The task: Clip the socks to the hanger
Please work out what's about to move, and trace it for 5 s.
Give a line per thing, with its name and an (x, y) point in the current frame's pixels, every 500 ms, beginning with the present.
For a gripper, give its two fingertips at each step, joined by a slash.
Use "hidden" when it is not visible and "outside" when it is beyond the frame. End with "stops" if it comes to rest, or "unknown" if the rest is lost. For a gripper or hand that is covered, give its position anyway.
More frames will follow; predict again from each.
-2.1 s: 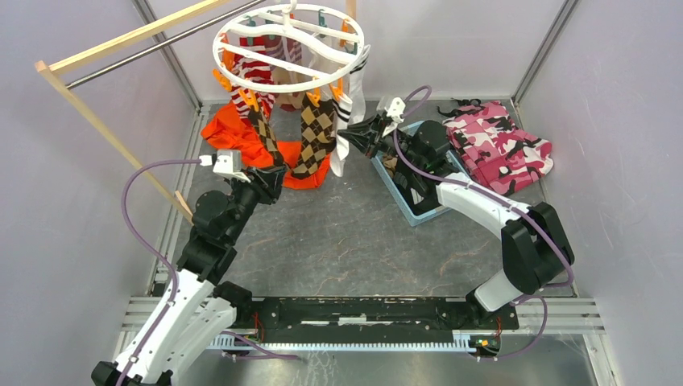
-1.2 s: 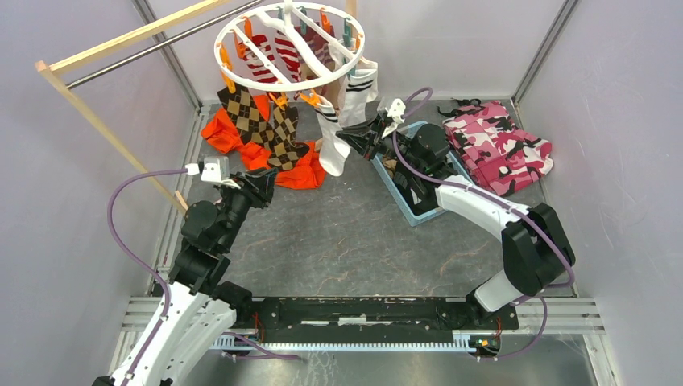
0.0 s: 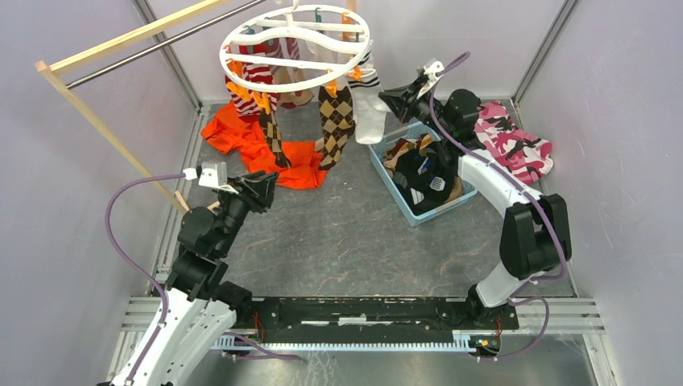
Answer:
white sock with black stripes: (367, 107) (371, 101) (368, 106) (352, 119) (346, 125) (342, 127) (340, 129) (339, 128) stops
black sock with blue and white marks: (418, 181) (418, 181) (418, 181) (418, 181) (418, 181) (418, 180) (426, 170) (429, 151) (427, 156) (421, 164) (416, 167)
brown argyle sock: (273, 136) (301, 141) (284, 139) (278, 134) (266, 136) (255, 128) stops
robot's left gripper: (266, 170)/(277, 171) (270, 170)/(281, 172) (284, 161)/(293, 162) (293, 154)/(300, 156) (286, 162)/(299, 167) (284, 171)/(300, 179) (283, 171)/(306, 181) (297, 165)/(316, 177) (301, 164)/(316, 178) (303, 165)/(318, 178) (295, 160)/(311, 173)
robot's right gripper: (380, 94)/(381, 93) (379, 90)/(381, 89) (384, 103)/(394, 91) (400, 143)/(410, 126) (418, 190)/(415, 166) (420, 186)/(417, 174) (424, 166)/(424, 166) (432, 133)/(432, 133) (433, 125)/(433, 125) (429, 150)/(443, 141) (430, 169)/(443, 155)

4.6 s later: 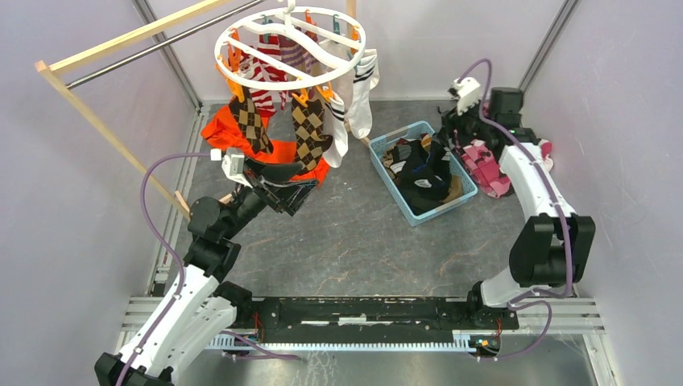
black sock with blue and white marks: (419, 166) (414, 167) (412, 167) (410, 154) (408, 134) (396, 150) (364, 193) (335, 208) (322, 214) (319, 217) (321, 226)
robot's left gripper: (302, 165)/(317, 178) (297, 160)/(312, 172) (298, 160)/(314, 171) (303, 160)/(316, 165) (309, 154)/(319, 156) (312, 153)/(312, 147) (313, 186)/(308, 168) (317, 216)/(310, 192) (321, 218)/(313, 196) (317, 209)/(317, 209) (312, 207)/(312, 207)
robot's right gripper: (438, 136)/(453, 126) (424, 180)/(434, 165) (401, 178)/(412, 171) (406, 150)/(406, 150) (412, 104)/(412, 104) (401, 127)/(401, 127) (359, 179)/(359, 179) (328, 196)/(328, 196) (311, 202)/(311, 202) (309, 206)/(309, 206) (332, 225)/(332, 225)

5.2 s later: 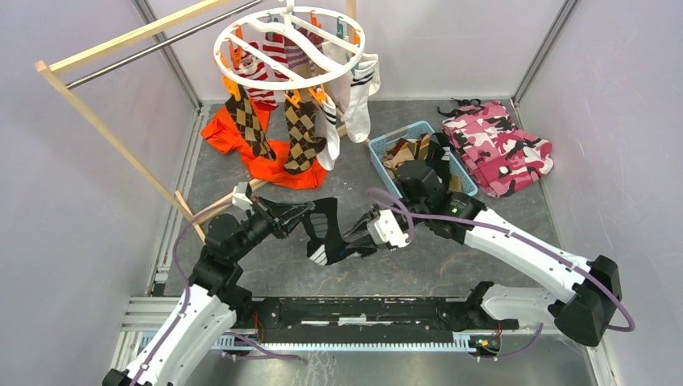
black sock with blue and white marks: (326, 232) (311, 194) (315, 201) (325, 198) (337, 184) (340, 186) (339, 194) (337, 216) (335, 219) (336, 219) (330, 217)
robot's left gripper: (311, 204)/(311, 204) (312, 199)/(312, 199) (318, 191)/(318, 191) (327, 184)/(327, 184) (340, 185)/(340, 185) (341, 188)/(341, 188) (329, 180)/(335, 198) (301, 181)/(318, 211) (312, 185)/(322, 205) (321, 192)/(326, 202) (320, 200)/(320, 200)
robot's right gripper: (345, 246)/(342, 239) (358, 225)/(354, 206) (359, 211)/(359, 185) (358, 194)/(358, 171) (352, 182)/(351, 167) (351, 167)/(349, 159) (342, 166)/(342, 165) (329, 192)/(329, 191) (323, 199)/(323, 198) (322, 198)/(321, 198) (326, 206)/(321, 189)

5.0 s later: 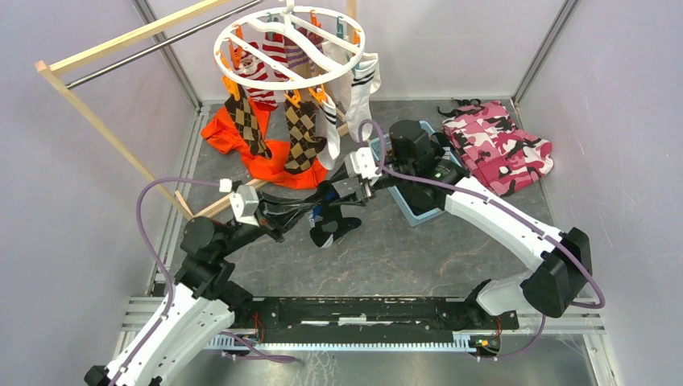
white sock with black stripes: (330, 131) (330, 131) (330, 131) (330, 131) (330, 131) (328, 132) (332, 130) (342, 123) (353, 114) (352, 109) hidden
black sock with blue and white marks: (330, 216) (312, 221) (304, 226) (303, 229) (303, 229) (303, 228) (303, 227) (302, 226) (300, 224) (300, 220) (306, 216)
brown argyle sock: (248, 127) (248, 127) (248, 127) (248, 127) (248, 127) (252, 128) (252, 133) (268, 134) (301, 130) (325, 107) (341, 93)
robot's left gripper: (315, 201)/(315, 201) (289, 200)/(289, 200) (276, 206)/(276, 206) (272, 206)/(272, 206) (270, 207)/(270, 207) (269, 207)/(269, 207) (269, 207)/(269, 207) (267, 205)/(267, 205) (268, 204)/(268, 204) (269, 201)/(269, 201) (286, 196)/(286, 196)
robot's right gripper: (330, 203)/(325, 184) (317, 193)/(313, 159) (251, 172)/(258, 143) (233, 149)/(252, 131) (232, 139)/(250, 127) (246, 117)/(250, 114) (250, 127)/(250, 127) (244, 118)/(244, 118) (282, 103)/(282, 103) (320, 83)/(320, 83) (355, 66)/(355, 66)

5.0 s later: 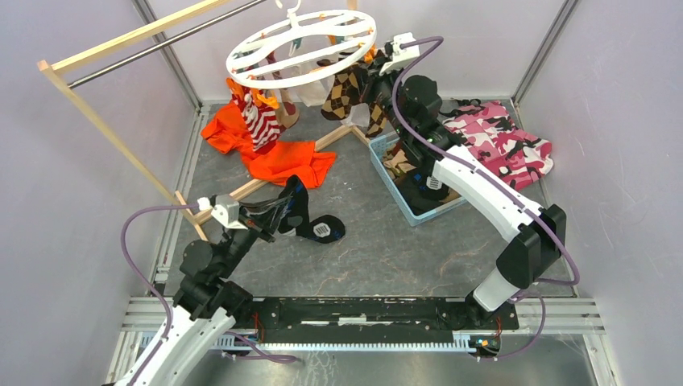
black sock with blue and white marks: (306, 215) (315, 210) (324, 205) (327, 202) (327, 200) (326, 198) (325, 198) stops
brown argyle sock: (343, 92) (350, 87) (357, 83) (359, 88) (357, 94) (365, 101) (364, 108) (353, 113) (349, 120) (347, 123) (345, 126)
robot's left gripper: (289, 195)/(289, 195) (303, 188)/(303, 188) (311, 183)/(311, 183) (314, 179)/(314, 179) (314, 178)/(314, 178) (312, 175)/(312, 175) (313, 177)/(313, 177) (313, 178)/(313, 178) (308, 178)/(308, 178) stops
robot's right gripper: (356, 64)/(356, 64) (370, 57)/(370, 57) (375, 52)/(375, 52) (370, 58)/(373, 57) (357, 68)/(368, 63) (364, 76)/(380, 61) (368, 97)/(383, 74) (368, 110)/(381, 82) (326, 149)/(330, 114) (309, 120)/(321, 94) (300, 113)/(314, 89)

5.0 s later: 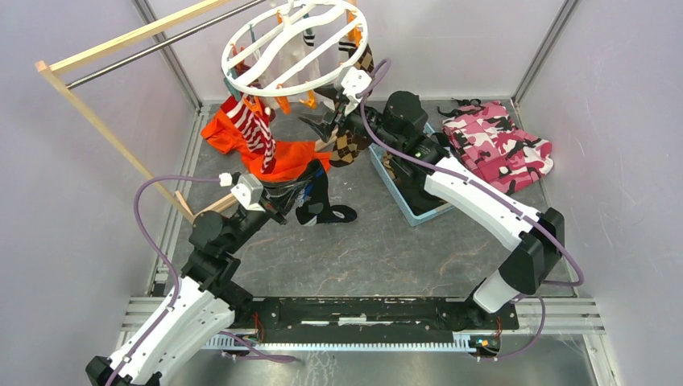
black sock with blue and white marks: (320, 199) (320, 198) (321, 198) (325, 185) (323, 175) (320, 166) (316, 157) (321, 157) (318, 155) (321, 150) (316, 148)
robot's left gripper: (307, 179)/(307, 179) (306, 178)/(306, 178) (308, 176)/(308, 176) (315, 155)/(315, 155) (310, 133)/(310, 133) (310, 128)/(310, 128) (308, 128)/(308, 128) (309, 122)/(309, 122) (309, 119)/(309, 119) (308, 119)/(311, 121) (299, 119)/(320, 132)
robot's right gripper: (299, 113)/(314, 89) (297, 104)/(314, 82) (302, 93)/(307, 88) (303, 89)/(306, 86) (300, 96)/(302, 93) (300, 96)/(303, 92) (304, 94)/(306, 91) (305, 94)/(308, 91) (302, 99)/(310, 88) (308, 108)/(326, 82) (346, 122)/(362, 87)

